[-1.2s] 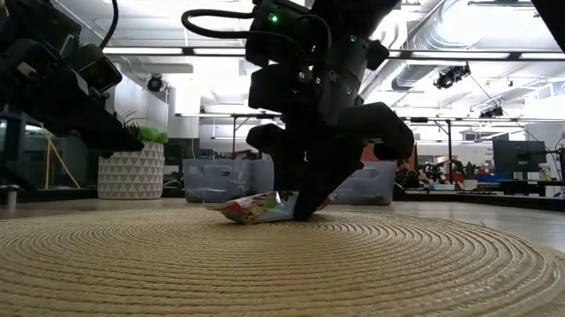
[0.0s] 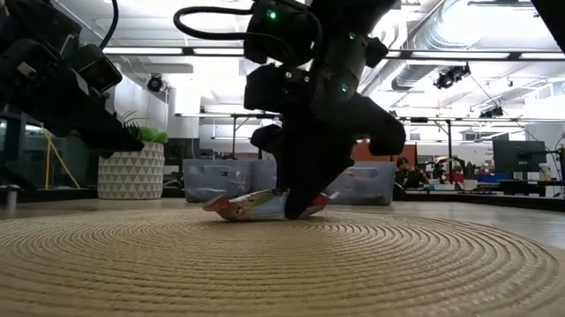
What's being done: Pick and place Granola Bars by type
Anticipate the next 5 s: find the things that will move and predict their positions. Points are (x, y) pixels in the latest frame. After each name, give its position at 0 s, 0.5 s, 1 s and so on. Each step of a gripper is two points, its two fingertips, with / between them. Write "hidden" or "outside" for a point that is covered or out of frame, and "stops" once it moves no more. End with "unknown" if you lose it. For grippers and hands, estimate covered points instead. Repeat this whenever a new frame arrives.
colorful wrapped granola bar: (265, 205) (213, 116) (181, 39) hidden hidden hidden hidden (341, 92) (349, 140) hidden hidden
robot's right gripper: (287, 218)/(280, 216) (226, 139)/(223, 139) outside/(183, 12) outside outside outside outside (338, 48)/(343, 50) (331, 145)/(337, 147) (343, 169)/(348, 170) (341, 170)/(350, 172)

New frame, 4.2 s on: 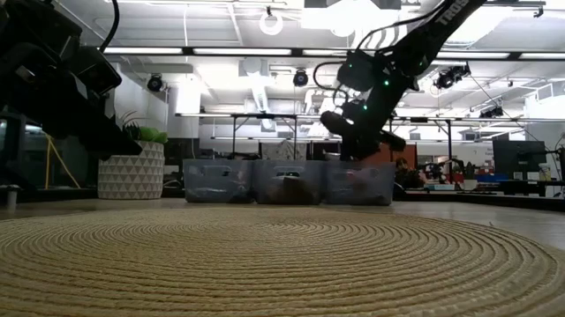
robot's right gripper: (339, 165)/(345, 166) (344, 170)/(349, 171) (339, 165)/(351, 168) (339, 98)/(340, 98) (363, 32)/(363, 32) (421, 23)/(421, 23) (442, 4)/(442, 4) (461, 5)/(461, 5) (450, 43)/(450, 43) (450, 48)/(450, 48) (450, 48)/(450, 48)

